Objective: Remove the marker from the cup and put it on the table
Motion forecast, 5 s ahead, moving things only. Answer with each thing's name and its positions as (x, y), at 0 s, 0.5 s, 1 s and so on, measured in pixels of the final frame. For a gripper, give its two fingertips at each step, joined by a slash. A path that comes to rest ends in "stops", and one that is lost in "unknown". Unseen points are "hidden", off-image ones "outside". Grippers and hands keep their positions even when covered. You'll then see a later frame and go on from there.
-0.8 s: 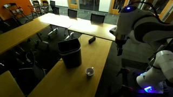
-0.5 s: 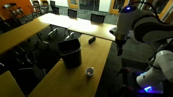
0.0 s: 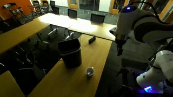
marker with red markings: (89, 72) (89, 72) (89, 72) (89, 72) (89, 72) (89, 72) (89, 72) (89, 72) (89, 73) (90, 72) (90, 68)
gripper: (117, 47)/(118, 55) (113, 51)/(110, 57) (104, 58)/(99, 62) (101, 60)/(94, 63) (100, 60)/(94, 63) (98, 66)/(91, 66) (94, 69)/(88, 68) (93, 70)/(87, 69) (93, 72)/(87, 71) (92, 74)/(89, 73) (90, 73)/(88, 72)

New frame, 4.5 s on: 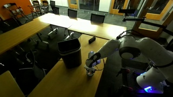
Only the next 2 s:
marker with red markings: (89, 73) (90, 69) (91, 65) (91, 61) hidden
gripper: (93, 74)/(89, 73) (90, 73)/(89, 73) (89, 68)/(88, 68) (92, 61)/(91, 61) (93, 62)/(92, 62)

